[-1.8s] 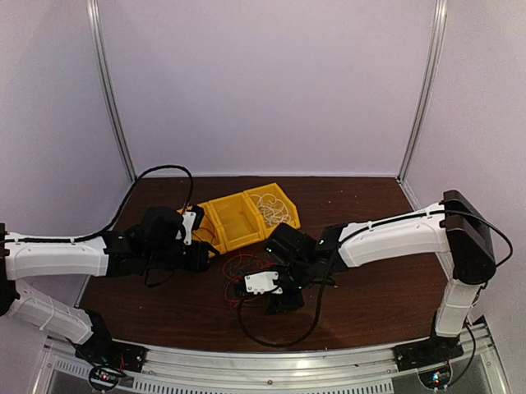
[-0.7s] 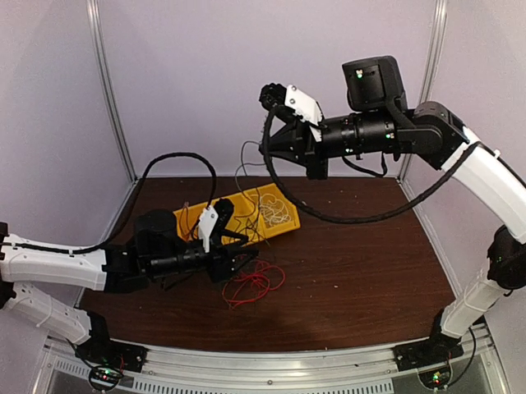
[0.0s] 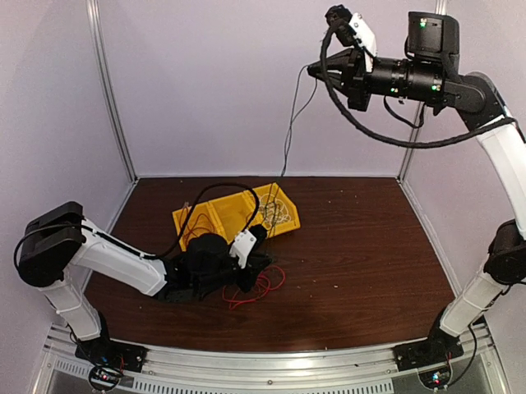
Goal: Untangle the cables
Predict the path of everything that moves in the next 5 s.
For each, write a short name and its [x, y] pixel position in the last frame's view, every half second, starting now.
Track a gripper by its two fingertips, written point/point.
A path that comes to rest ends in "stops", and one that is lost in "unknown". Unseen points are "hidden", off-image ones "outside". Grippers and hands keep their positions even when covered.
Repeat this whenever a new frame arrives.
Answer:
green cable: [281, 166] [310, 162] [338, 158] [334, 154] [319, 155] [350, 144] [352, 147] [322, 153] [323, 179] [325, 189] [318, 180]
black cable: [271, 223] [307, 226] [342, 229] [333, 237] [303, 250] [340, 230] [350, 227] [312, 240] [318, 251] [324, 254] [286, 242]
robot's left gripper: [267, 258]/[270, 261] [252, 272]/[256, 274] [247, 275]/[257, 283] [305, 207]/[325, 223] [301, 253]/[310, 262] [278, 280]/[284, 285] [298, 250]/[312, 261] [303, 240]/[318, 250] [291, 267]/[302, 281] [302, 255]/[315, 267] [294, 265]/[294, 266]
robot's right gripper: [308, 71]/[308, 71] [336, 44]/[336, 44] [358, 15]/[358, 15] [345, 27]/[345, 27] [351, 21]/[351, 21] outside [364, 12]/[364, 12] [354, 30]/[354, 30] [344, 59]/[344, 59] [340, 67]/[340, 67] [352, 58]/[352, 58]

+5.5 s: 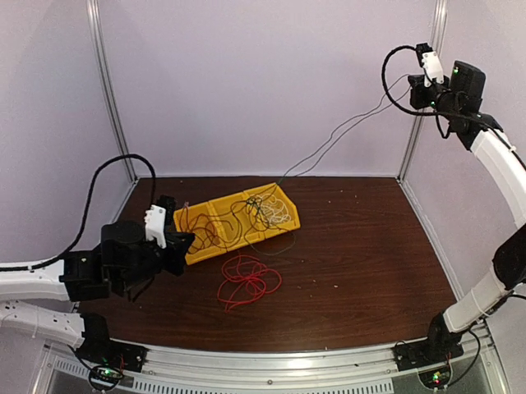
green cable: [308, 167] [322, 177] [370, 202] [374, 213] [367, 221] stops
black cable: [237, 225] [201, 217] [122, 219] [147, 200] [189, 198] [175, 163] [150, 160] [135, 161] [133, 164] [181, 167] [216, 175]
robot's left gripper: [193, 236]/[193, 236] [120, 219]/[120, 219] [72, 178]/[73, 178] [119, 158]/[119, 158] [179, 119]/[180, 119] [154, 80]/[154, 80] [111, 73]/[111, 73] [112, 81]/[112, 80] [105, 85]/[105, 84] [139, 94]/[140, 94] [202, 117]/[203, 118]
robot's right gripper: [410, 79]/[410, 79] [421, 122]/[421, 122] [434, 155]/[434, 155] [386, 190]/[386, 190] [330, 245]/[332, 226] [252, 266]/[254, 249] [201, 269]/[207, 255] [187, 270]/[192, 263] [185, 272]/[185, 272] [214, 169]/[214, 169] [234, 159]/[234, 159]

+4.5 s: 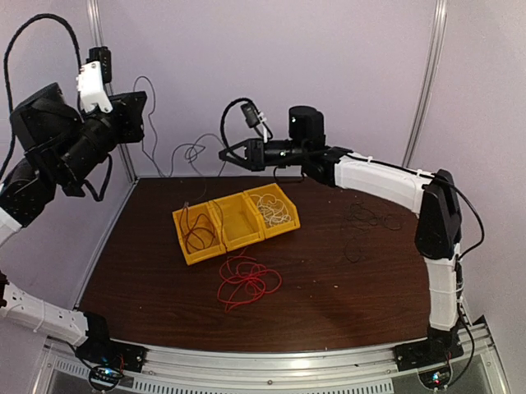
black cable: [187, 167] [218, 176] [225, 127] [232, 150] [238, 172] [238, 189] [238, 205] [238, 222] stops
robot's left gripper: [147, 96]/[147, 96] [203, 116]/[203, 116] [187, 98]/[187, 98] [199, 99]/[200, 99] [225, 123]/[226, 123] [225, 148]/[226, 148] [234, 174]/[234, 174] [237, 186]/[237, 186] [237, 200]/[248, 200] [212, 158]/[229, 156] [194, 185]/[212, 185]
robot's right gripper: [219, 158]/[219, 158] [234, 160]/[234, 160] [246, 78]/[246, 78] [251, 78]/[251, 78] [239, 148]/[239, 148] [238, 185]/[238, 185] [240, 200]/[242, 200] [260, 196]/[267, 195] [306, 184]/[313, 183] [286, 220]/[290, 211] [254, 238]/[257, 225]

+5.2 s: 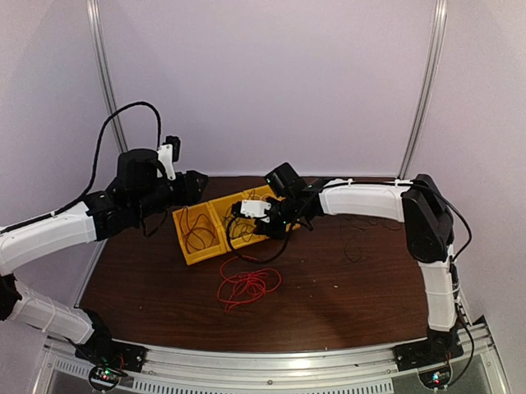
robot's left gripper: [190, 180]/[207, 179] [189, 182]/[206, 180] [193, 180]/[211, 180] [209, 180]/[227, 184] [237, 191]/[252, 196] [243, 202]/[247, 204] [230, 219]/[230, 219] [236, 215]/[243, 217] [224, 180]/[243, 182] [237, 200]/[255, 207] [230, 203]/[248, 209]
robot's right gripper: [256, 233]/[257, 225] [244, 220]/[244, 220] [240, 230]/[241, 227] [254, 205]/[260, 190] [318, 204]/[325, 193] [317, 203]/[323, 193] [317, 206]/[323, 196] [328, 203]/[335, 195] [356, 199]/[365, 193] [355, 205]/[365, 199] [354, 204]/[363, 199]

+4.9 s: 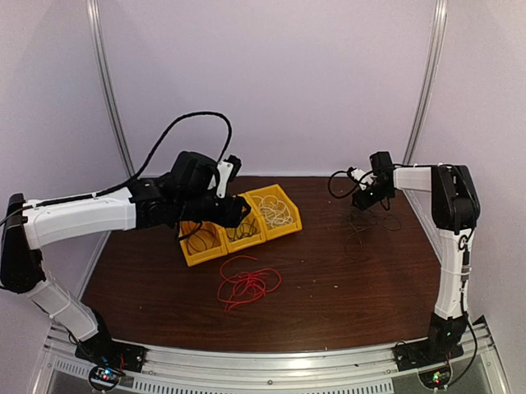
green cable: [366, 223] [366, 223] [366, 223] [366, 223] [366, 222] [366, 223] [358, 187] [332, 161] [324, 164] [308, 170] [324, 181]
robot's left gripper: [231, 204]/[250, 210] [229, 204]/[247, 210] [228, 207]/[246, 213] [228, 209]/[246, 215] [233, 210]/[250, 215] [231, 217]/[249, 222] [238, 220]/[255, 226] [266, 198]/[283, 210] [268, 212]/[285, 225] [269, 197]/[287, 200] [280, 200]/[292, 204]
robot's right gripper: [354, 204]/[364, 198] [357, 204]/[367, 199] [359, 205]/[366, 203] [359, 204]/[359, 204] [353, 193]/[362, 191] [348, 211]/[351, 211] [354, 155]/[354, 155] [343, 105]/[343, 105] [324, 110]/[324, 110] [315, 117]/[315, 117] [321, 114]/[321, 114]

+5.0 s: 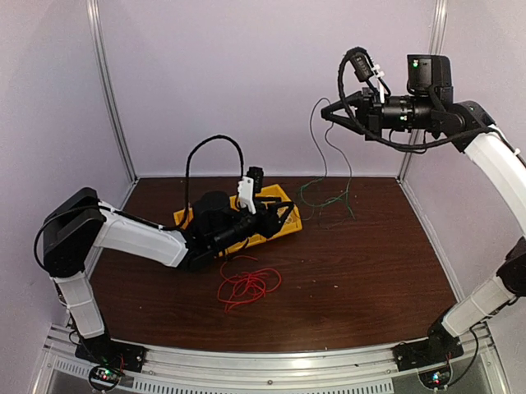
green cable: [325, 182] [315, 181] [320, 185] [307, 172] [270, 186] [250, 178] [236, 200] [244, 219] [246, 225] stops
robot's left gripper: [281, 201]/[293, 205] [281, 224]/[294, 233] [294, 205]/[299, 208] [268, 229]/[268, 229] [216, 197]/[216, 197] [177, 213]/[177, 213] [165, 215]/[166, 215] [164, 219]/[165, 219] [166, 221]/[167, 221] [168, 225]/[180, 225] [174, 226]/[189, 226]
robot's right gripper: [321, 114]/[321, 114] [321, 119]/[321, 119] [320, 120]/[320, 120] [305, 89]/[305, 89] [258, 131]/[258, 131] [238, 108]/[238, 108] [228, 142]/[228, 142] [234, 193]/[234, 193] [239, 216]/[242, 214] [252, 196]/[258, 190] [277, 245]/[284, 230]

